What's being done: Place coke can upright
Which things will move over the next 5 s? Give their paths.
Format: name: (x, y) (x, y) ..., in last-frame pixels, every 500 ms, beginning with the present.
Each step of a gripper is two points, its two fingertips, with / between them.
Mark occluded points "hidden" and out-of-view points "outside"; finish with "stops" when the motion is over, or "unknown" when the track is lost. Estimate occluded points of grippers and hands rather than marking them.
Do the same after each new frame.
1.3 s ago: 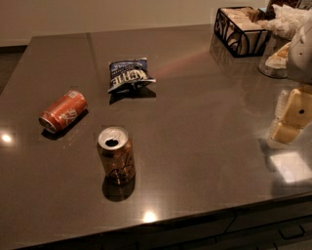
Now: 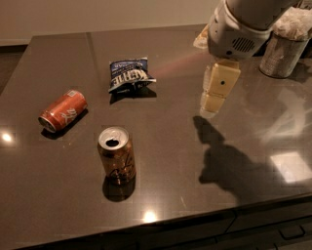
red coke can: (63, 111) (63, 111) (63, 111) (63, 111) (63, 111) (63, 111) (63, 111) (63, 111) (63, 112) (64, 109) (65, 101)
robot gripper: (207, 115)/(195, 44) (169, 108)/(152, 46) (139, 108)/(116, 51) (114, 111)/(86, 58) (95, 117)/(60, 68) (83, 128)/(47, 78) (71, 138)/(33, 88) (73, 135)/(38, 86) (73, 131)/(47, 95) (71, 125)/(55, 102) (70, 115)/(57, 93)

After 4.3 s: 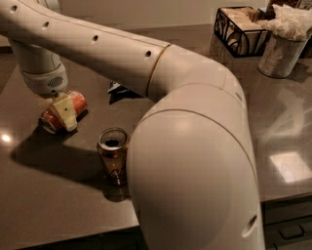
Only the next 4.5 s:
red coke can: (63, 112) (65, 103) (66, 95) (67, 86) (75, 84) (86, 86) (96, 90) (103, 94) (107, 95) (107, 94)
robot gripper: (72, 128)/(55, 105) (70, 118)/(56, 96) (69, 108)/(57, 87) (67, 99)/(59, 78) (70, 94)/(68, 74) (78, 94)/(81, 73) (86, 96)/(91, 77) (93, 98)/(98, 81) (97, 99)/(102, 82) (97, 98)/(102, 81)

